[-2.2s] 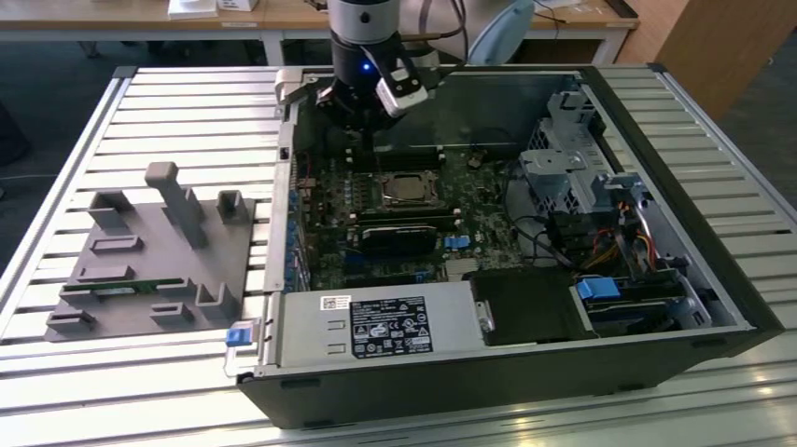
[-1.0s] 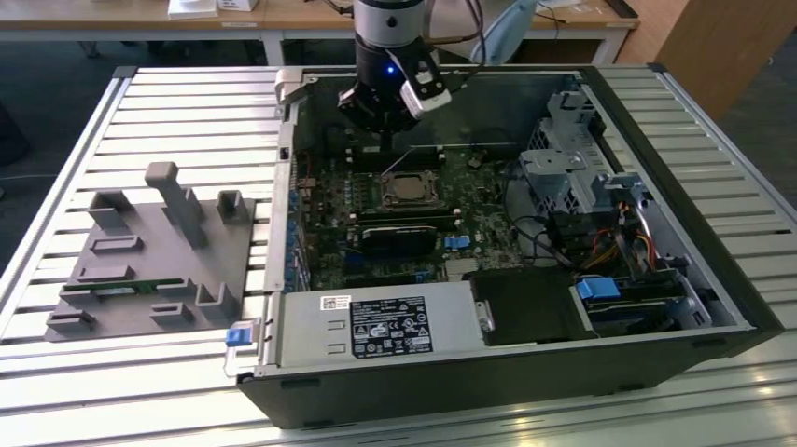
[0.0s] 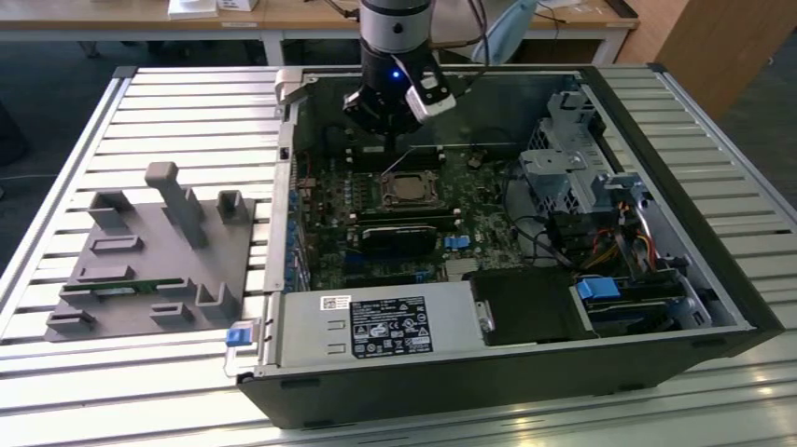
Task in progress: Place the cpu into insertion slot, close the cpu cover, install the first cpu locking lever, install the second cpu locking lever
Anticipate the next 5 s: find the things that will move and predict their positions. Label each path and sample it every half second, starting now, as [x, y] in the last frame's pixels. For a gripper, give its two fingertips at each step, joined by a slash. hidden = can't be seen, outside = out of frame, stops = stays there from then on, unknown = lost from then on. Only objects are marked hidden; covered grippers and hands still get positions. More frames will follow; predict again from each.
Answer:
gripper: [390, 158]/[390, 158] [396, 160]/[395, 160] [400, 161]/[399, 161] [403, 161]/[402, 161] [405, 163]/[405, 163] [409, 164]/[408, 164] [411, 164]/[411, 164] [413, 166]/[413, 166] stops

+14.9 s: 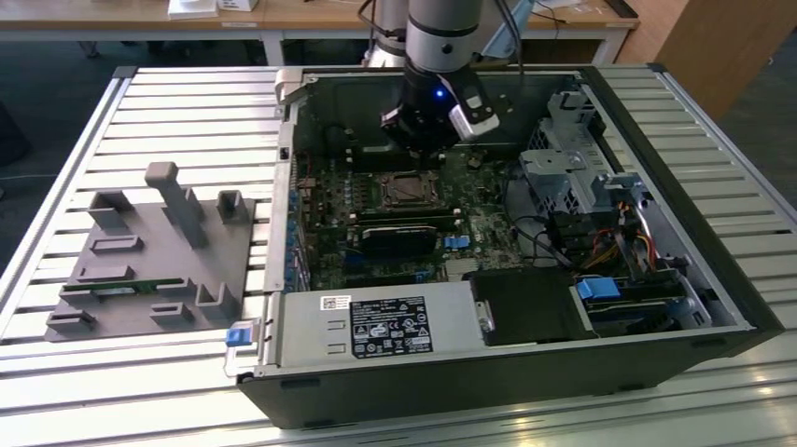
gripper: [421, 175]/[420, 175] [421, 180]/[421, 180] [422, 186]/[422, 186] [423, 189]/[423, 189] [424, 195]/[424, 195] [425, 199]/[425, 199] [425, 203]/[425, 203] [418, 204]/[418, 204] [414, 205]/[413, 205] stops

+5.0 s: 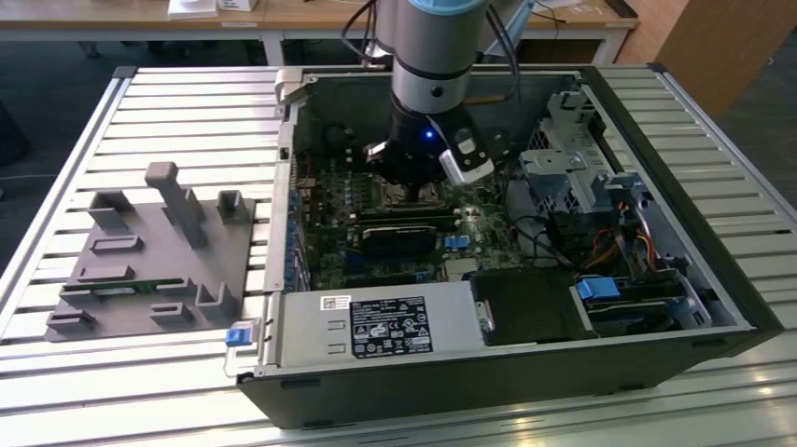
gripper: [411, 206]/[410, 206] [407, 208]/[406, 208] [405, 211]/[405, 211] [405, 210]/[404, 210] [403, 211]/[403, 211] [399, 212]/[398, 212] [396, 214]/[396, 214] [395, 214]/[395, 214] stops

